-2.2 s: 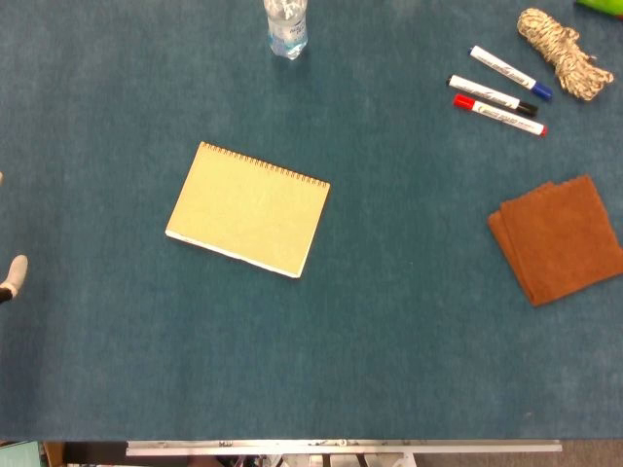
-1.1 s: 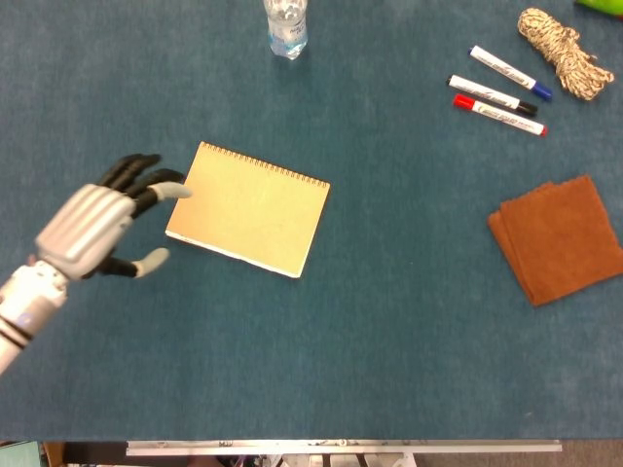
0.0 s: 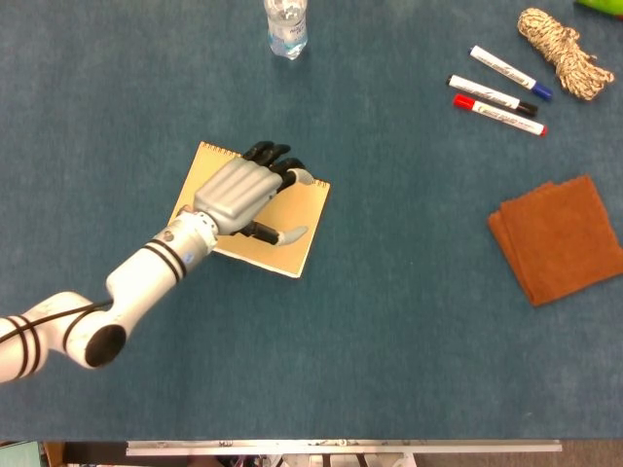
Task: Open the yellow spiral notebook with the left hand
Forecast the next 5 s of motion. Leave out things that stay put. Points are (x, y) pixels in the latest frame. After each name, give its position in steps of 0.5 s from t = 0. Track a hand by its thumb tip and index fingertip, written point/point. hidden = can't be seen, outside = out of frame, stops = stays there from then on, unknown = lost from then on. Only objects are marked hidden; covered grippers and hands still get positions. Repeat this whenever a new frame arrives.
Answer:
yellow spiral notebook: (249, 209) (249, 211) (239, 220) (221, 233) (219, 234) (219, 234) (210, 237) (193, 239) (178, 240) stops
left robot hand: (307, 229)/(311, 182) (327, 228)/(327, 187) (326, 247)/(326, 208) (296, 284)/(300, 243) (278, 284)/(290, 237) (297, 279)/(310, 232) (292, 287)/(305, 241) (258, 292)/(284, 246) (212, 290)/(253, 245) (152, 269)/(197, 226) (135, 266)/(181, 222)

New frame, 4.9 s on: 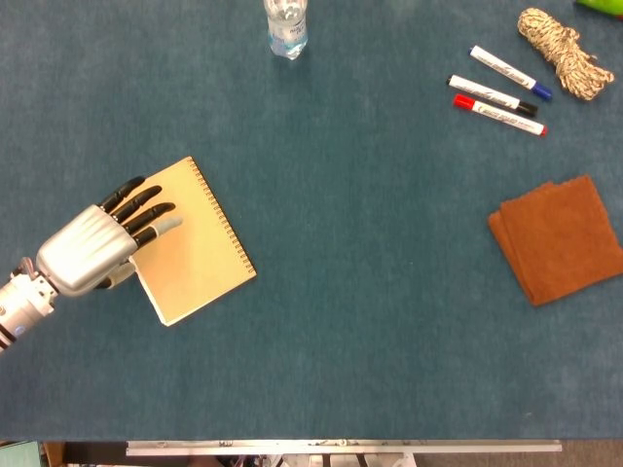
yellow spiral notebook: (178, 240) (178, 240) (178, 240) (182, 239) (201, 231) (232, 220) (243, 217) (229, 222) (161, 230) (161, 238) (172, 235)
left robot hand: (135, 266)/(181, 221) (134, 270)/(179, 226) (132, 266)/(175, 221) (135, 263)/(175, 217) (157, 256)/(191, 210) (197, 247)/(222, 207) (222, 239)/(240, 227) (206, 234)/(222, 230) (131, 231)/(149, 230) (191, 236)/(208, 230) (237, 235)/(262, 225)

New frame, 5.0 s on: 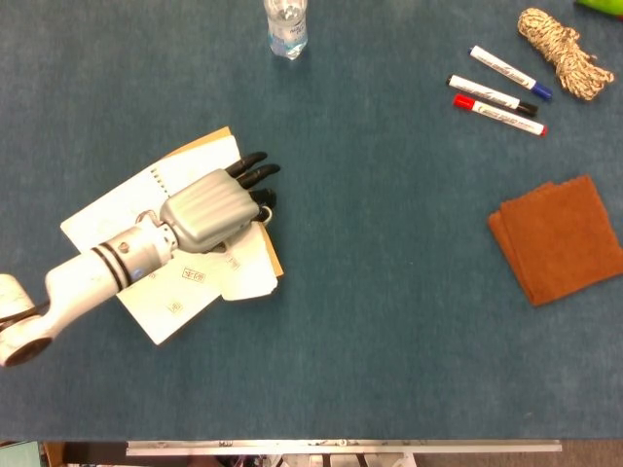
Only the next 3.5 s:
yellow spiral notebook: (172, 235) (191, 237) (195, 254) stops
left robot hand: (237, 235)/(262, 225) (250, 234)/(276, 218) (272, 254)/(313, 221) (260, 247)/(300, 185) (143, 218)/(159, 145) (25, 231)/(11, 157) outside (5, 246)/(0, 170)

